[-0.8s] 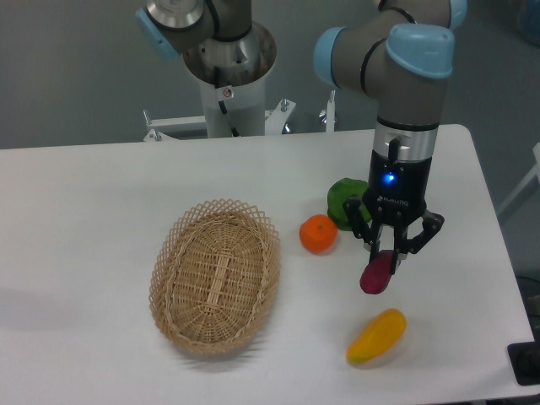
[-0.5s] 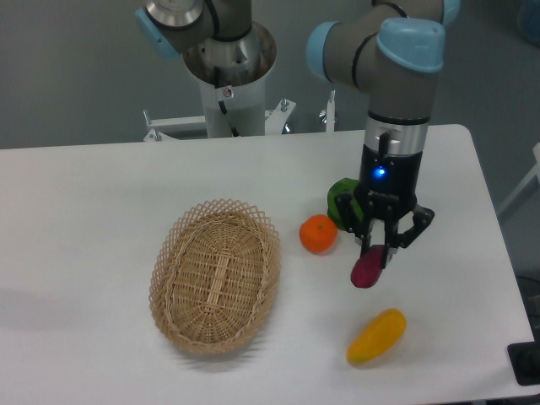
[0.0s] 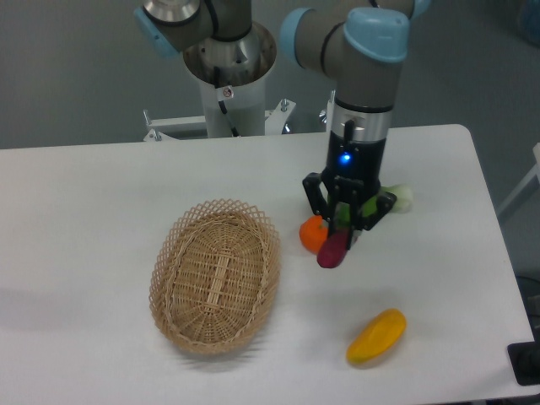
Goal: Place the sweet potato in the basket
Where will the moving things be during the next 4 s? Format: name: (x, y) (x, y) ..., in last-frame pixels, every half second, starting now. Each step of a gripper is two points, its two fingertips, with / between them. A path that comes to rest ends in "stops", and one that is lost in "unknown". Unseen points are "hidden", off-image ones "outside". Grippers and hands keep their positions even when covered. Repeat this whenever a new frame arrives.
purple sweet potato: (333, 249) (285, 251) (241, 267) (213, 274) (208, 270) (205, 267) stops
gripper: (345, 245)/(337, 243) (297, 247)/(289, 244) (251, 260)/(244, 257) (224, 270)/(218, 266) (216, 272)/(207, 266) (231, 285)/(195, 263) (303, 277)/(255, 264) (397, 244)/(341, 231) (453, 196)/(402, 169)

